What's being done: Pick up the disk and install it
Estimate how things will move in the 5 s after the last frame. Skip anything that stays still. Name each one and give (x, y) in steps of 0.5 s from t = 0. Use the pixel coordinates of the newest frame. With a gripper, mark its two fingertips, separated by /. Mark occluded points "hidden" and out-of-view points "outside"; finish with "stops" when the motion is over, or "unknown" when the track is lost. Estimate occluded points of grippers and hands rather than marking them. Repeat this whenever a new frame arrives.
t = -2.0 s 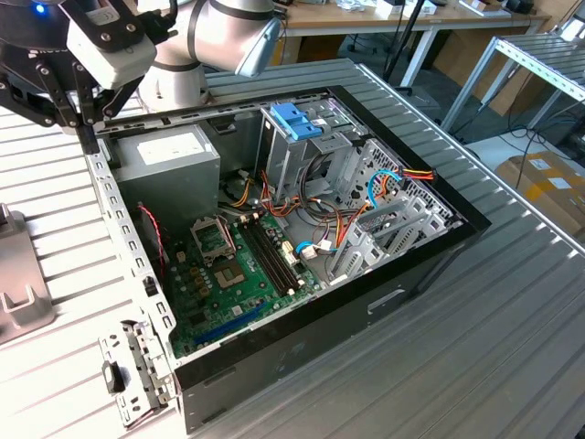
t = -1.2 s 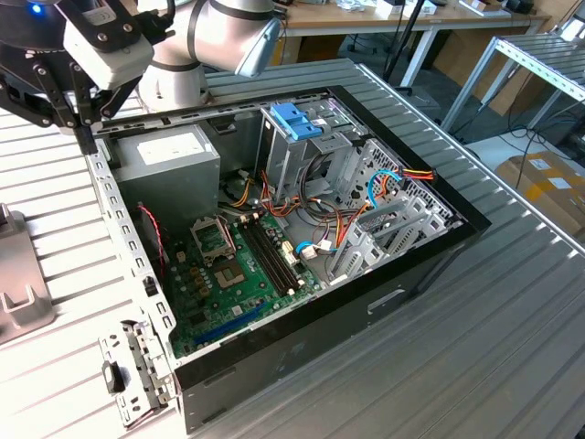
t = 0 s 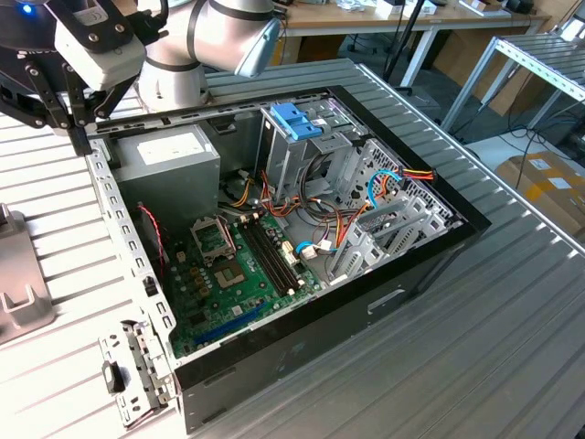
gripper: (86, 155)/(85, 155) (84, 155)/(84, 156) (83, 156)/(82, 156) (82, 156)/(81, 156) (75, 157)/(75, 157) (67, 159)/(67, 159) (66, 159)/(65, 159) (64, 160)/(63, 160) (62, 160)/(61, 160) stops

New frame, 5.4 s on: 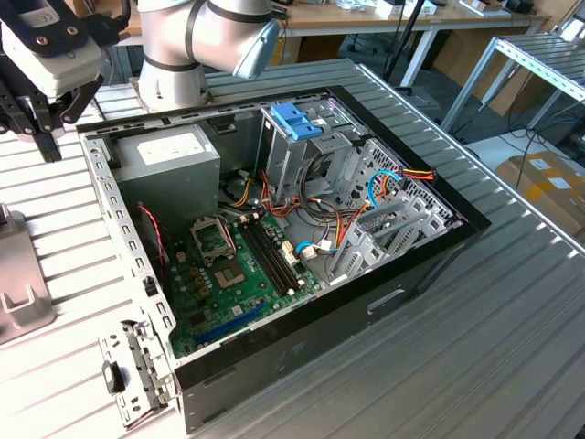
gripper: (55, 162)/(54, 162) (53, 162)/(52, 162) (50, 163)/(49, 163) (47, 163)/(47, 164) (45, 164)/(44, 164) (42, 165)/(42, 165) (40, 165)/(39, 165) (37, 166)/(37, 166) (35, 166)/(34, 166) (32, 167)/(31, 167) (30, 167)/(29, 167)

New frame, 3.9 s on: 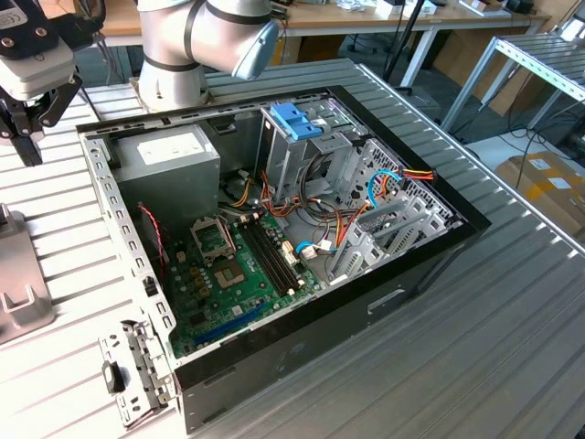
gripper: (35, 166)/(35, 166) (33, 167)/(32, 167) (30, 167)/(30, 167) (28, 168)/(28, 168) (27, 168)/(26, 168) (25, 168)/(24, 169) (22, 169)/(22, 169) (20, 169)/(20, 169) (17, 170)/(16, 170) (14, 171)/(14, 171) (11, 171)/(11, 172)

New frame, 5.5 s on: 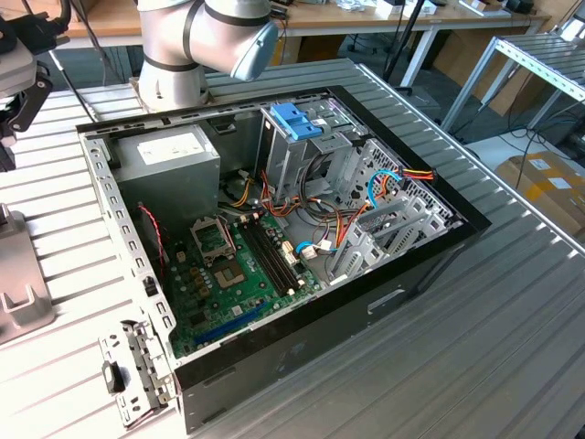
gripper: (9, 172)/(9, 172) (7, 172)/(7, 172) (4, 173)/(4, 173) (1, 174)/(1, 174) outside outside outside outside outside outside outside

